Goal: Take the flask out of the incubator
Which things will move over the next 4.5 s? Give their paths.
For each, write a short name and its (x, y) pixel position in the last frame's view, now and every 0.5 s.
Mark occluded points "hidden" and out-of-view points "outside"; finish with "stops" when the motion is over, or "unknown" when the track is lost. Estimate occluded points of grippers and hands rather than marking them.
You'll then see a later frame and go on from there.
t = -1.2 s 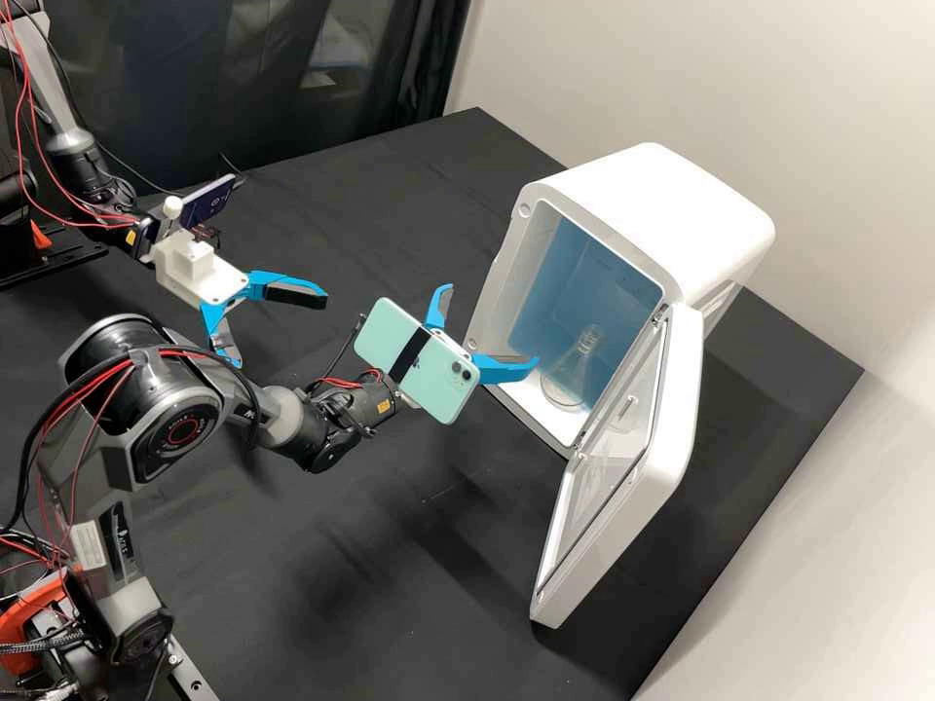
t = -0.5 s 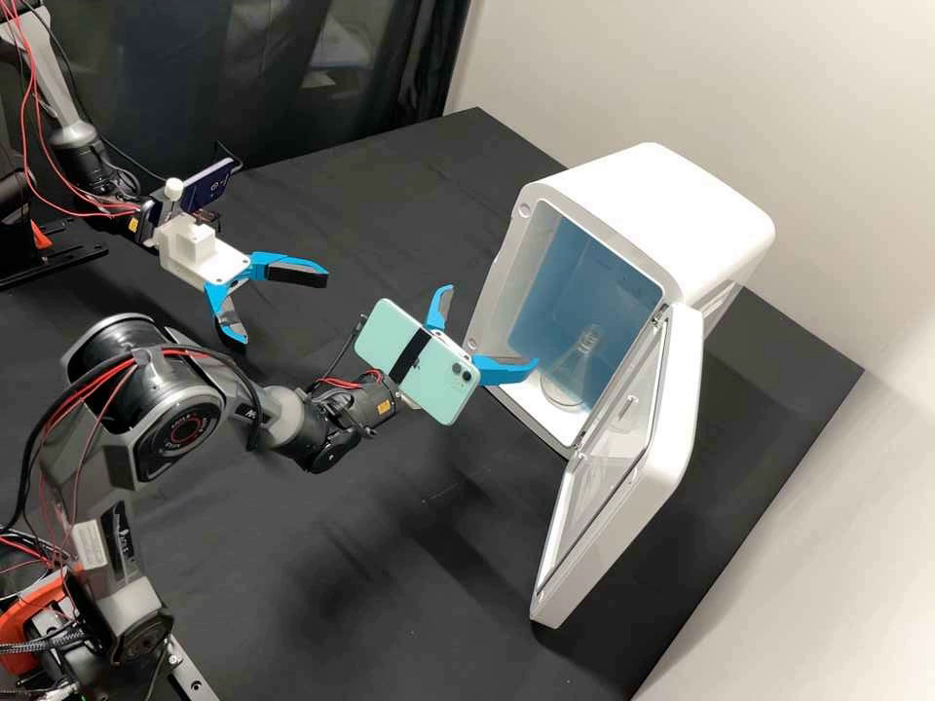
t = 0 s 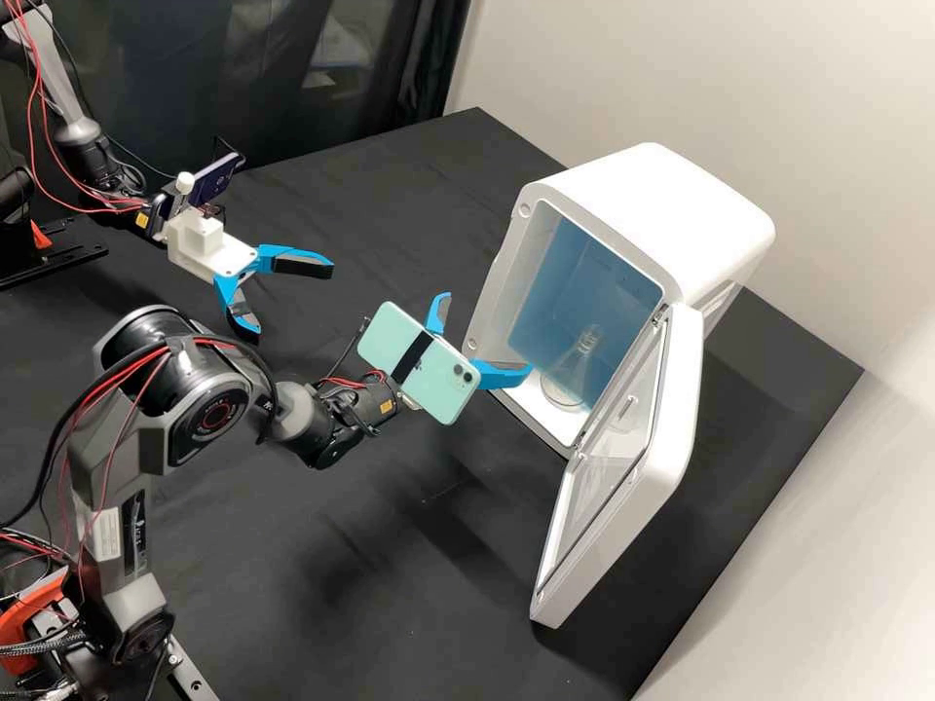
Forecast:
robot's right gripper: (487, 366) (503, 366) (521, 392) (523, 393) (511, 370) (519, 389) (528, 403) (544, 392) (554, 388) (559, 384)

